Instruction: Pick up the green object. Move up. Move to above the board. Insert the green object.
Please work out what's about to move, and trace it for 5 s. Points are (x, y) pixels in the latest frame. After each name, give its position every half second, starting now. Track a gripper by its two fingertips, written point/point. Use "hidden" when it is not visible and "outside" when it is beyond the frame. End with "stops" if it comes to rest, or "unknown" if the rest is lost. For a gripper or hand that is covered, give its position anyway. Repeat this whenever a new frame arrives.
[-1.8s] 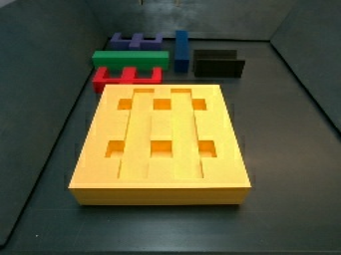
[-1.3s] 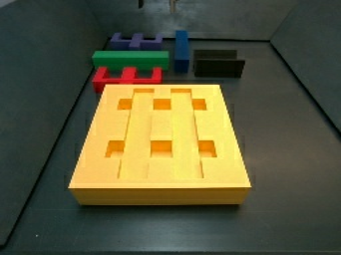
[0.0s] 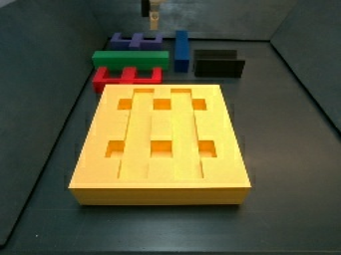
green rectangular block: (131, 60) (131, 60) (131, 60) (131, 60) (131, 60) (130, 60) (131, 60) (129, 49) (126, 32) (123, 15) hidden
white robot gripper: (145, 16)/(154, 29) (134, 31)/(133, 46) (135, 39)/(133, 54) (134, 46)/(132, 61) (132, 53)/(130, 67) (129, 57)/(127, 66) (128, 58)/(126, 66) (127, 47)/(125, 55) (124, 31)/(121, 38) (121, 15)/(118, 22) outside

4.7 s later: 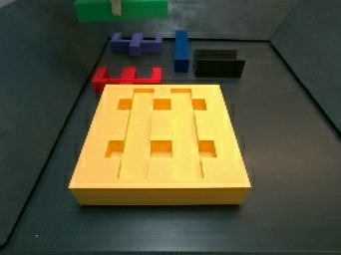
green rectangular block: (121, 9) hidden hidden hidden hidden hidden hidden (147, 13) (141, 59) (140, 90) (139, 110)
white robot gripper: (119, 9)/(117, 15) outside outside outside outside outside outside (129, 20)/(169, 21) (124, 64)/(161, 65) (124, 95)/(158, 97) (125, 115)/(156, 116)

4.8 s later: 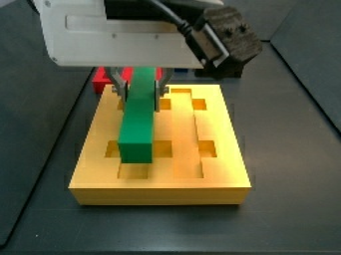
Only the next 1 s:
green rectangular block: (140, 105) (137, 116) (136, 122)
white robot gripper: (125, 111)/(157, 112) (124, 121)/(155, 122) (122, 126)/(152, 127)

